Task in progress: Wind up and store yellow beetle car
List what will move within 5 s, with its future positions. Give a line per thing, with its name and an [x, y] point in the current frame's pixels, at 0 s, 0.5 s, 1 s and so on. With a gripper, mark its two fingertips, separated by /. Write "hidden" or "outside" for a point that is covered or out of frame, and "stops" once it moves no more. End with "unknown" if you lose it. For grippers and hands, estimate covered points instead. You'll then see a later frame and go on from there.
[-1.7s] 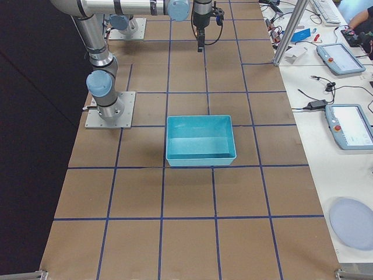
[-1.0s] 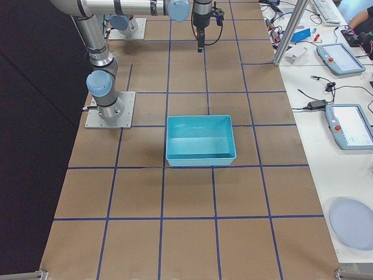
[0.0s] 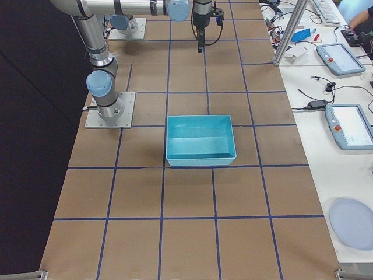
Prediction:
robot's left gripper: outside/[197, 2] [200, 5]/[196, 11] [200, 13]/[192, 17] [203, 19]/[192, 21] [207, 23]/[195, 23] [205, 24]/[193, 23] [204, 25]/[193, 25] [205, 26]/[194, 26] [205, 29]/[194, 29] [203, 29]/[197, 29] [203, 31]/[198, 31]

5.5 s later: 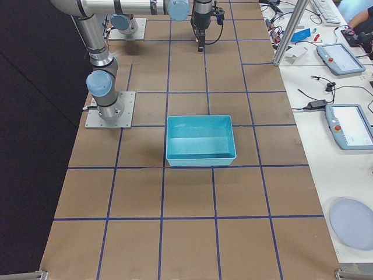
robot's left gripper: [203, 35]/[197, 35] [203, 34]/[198, 34] [203, 33]/[198, 33] [203, 33]/[198, 33] [203, 32]/[198, 32] [202, 32]/[197, 32] [202, 31]/[197, 31] [202, 30]/[197, 30] [202, 28]/[197, 28] stops

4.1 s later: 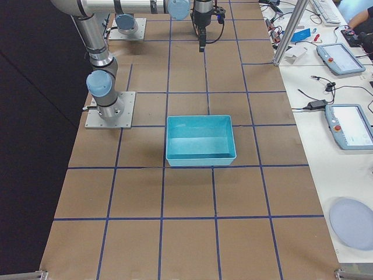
robot's left gripper: [202, 28]/[197, 28] [201, 27]/[196, 27] [201, 27]/[196, 27] [201, 27]/[196, 27] [201, 25]/[195, 25] [200, 25]/[195, 25] [200, 25]/[195, 25] [200, 23]/[195, 23] stops

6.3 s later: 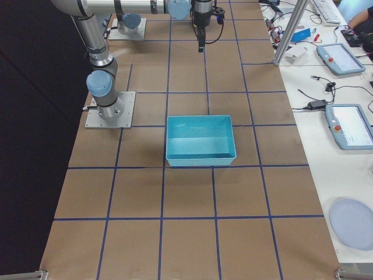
yellow beetle toy car: hidden hidden hidden [196, 58] [197, 79] [198, 98] [198, 104] [198, 110] [199, 115] [199, 114] [201, 112]
robot's left gripper: [201, 18]/[192, 18] [202, 17]/[191, 17] [202, 15]/[191, 15] [204, 11]/[193, 12] [204, 1]/[193, 4] outside outside outside stops
robot's right gripper: [199, 42]/[200, 52] [199, 42]/[200, 52] [200, 41]/[201, 52] [200, 41]/[201, 52] [200, 41]/[203, 52] [196, 47]/[204, 57] [187, 59]/[199, 67] [186, 72]/[201, 78] [188, 95]/[204, 98] [193, 108]/[208, 108] [192, 112]/[207, 112]

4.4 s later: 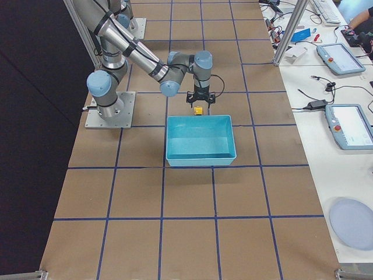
yellow beetle toy car: [199, 115] [201, 113] [203, 111] [204, 110] [203, 119] [202, 128] [196, 134] [192, 137] [190, 139] [189, 142] [187, 145]
robot's right gripper: [192, 106]/[207, 107] [192, 111]/[207, 111] [193, 114]/[205, 114] [201, 107]/[209, 106] [212, 97]/[221, 96] [200, 123]/[209, 123] [193, 131]/[201, 136] [191, 131]/[193, 139] [189, 136]/[189, 144] [188, 137]/[187, 148] [189, 117]/[189, 133]

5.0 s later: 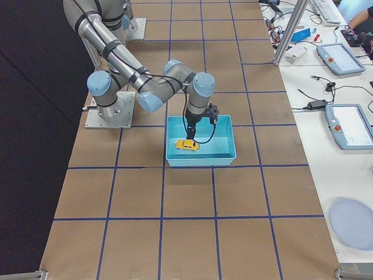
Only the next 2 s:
robot's right gripper: [189, 120]/[188, 135] [199, 85]/[201, 102] [205, 48]/[208, 61] [208, 38]/[210, 51] [207, 34]/[208, 46]

